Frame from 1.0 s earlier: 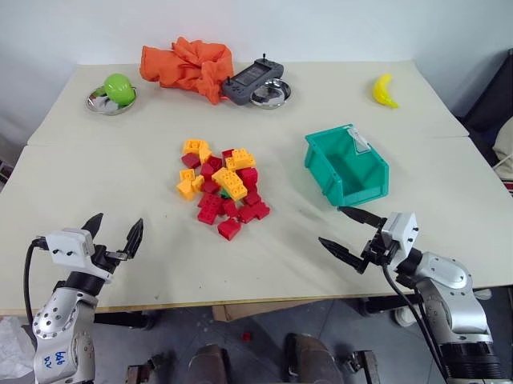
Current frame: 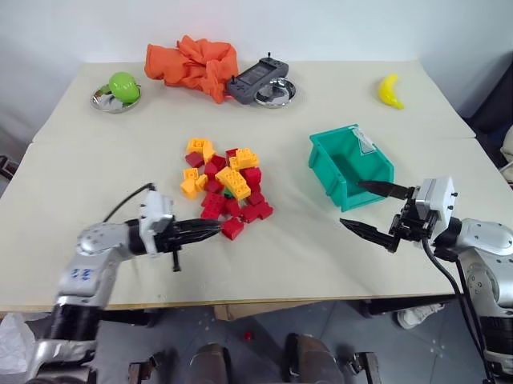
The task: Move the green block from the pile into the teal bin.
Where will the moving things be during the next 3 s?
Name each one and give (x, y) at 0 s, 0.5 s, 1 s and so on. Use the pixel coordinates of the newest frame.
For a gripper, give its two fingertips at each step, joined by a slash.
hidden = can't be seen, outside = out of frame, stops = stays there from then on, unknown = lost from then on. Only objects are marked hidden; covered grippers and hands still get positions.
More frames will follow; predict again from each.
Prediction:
green block: (229, 191) (238, 184) (239, 183) (233, 184) (228, 184) (221, 182) (222, 178)
long yellow block: (233, 182) (213, 157) (208, 153) (201, 156) (195, 157) (188, 159) (187, 158)
stepped yellow block: (244, 158) (248, 150) (251, 147) (245, 147) (239, 147) (232, 147) (231, 147)
red block: (252, 175) (274, 179) (282, 180) (275, 179) (273, 179) hidden hidden
red block: (232, 156) (232, 145) (228, 139) (221, 139) (215, 139) (208, 140) (207, 140)
left gripper: (220, 222)/(222, 228) (225, 167)/(227, 171) (227, 171)/(229, 175) (187, 202)/(197, 214) (139, 211)/(162, 236) (144, 212)/(169, 237) (153, 210)/(177, 236)
right gripper: (339, 219)/(357, 183) (326, 221)/(346, 184) (309, 218)/(327, 182) (272, 205)/(288, 173) (235, 193)/(250, 168) (219, 190)/(231, 169) (216, 186)/(231, 164)

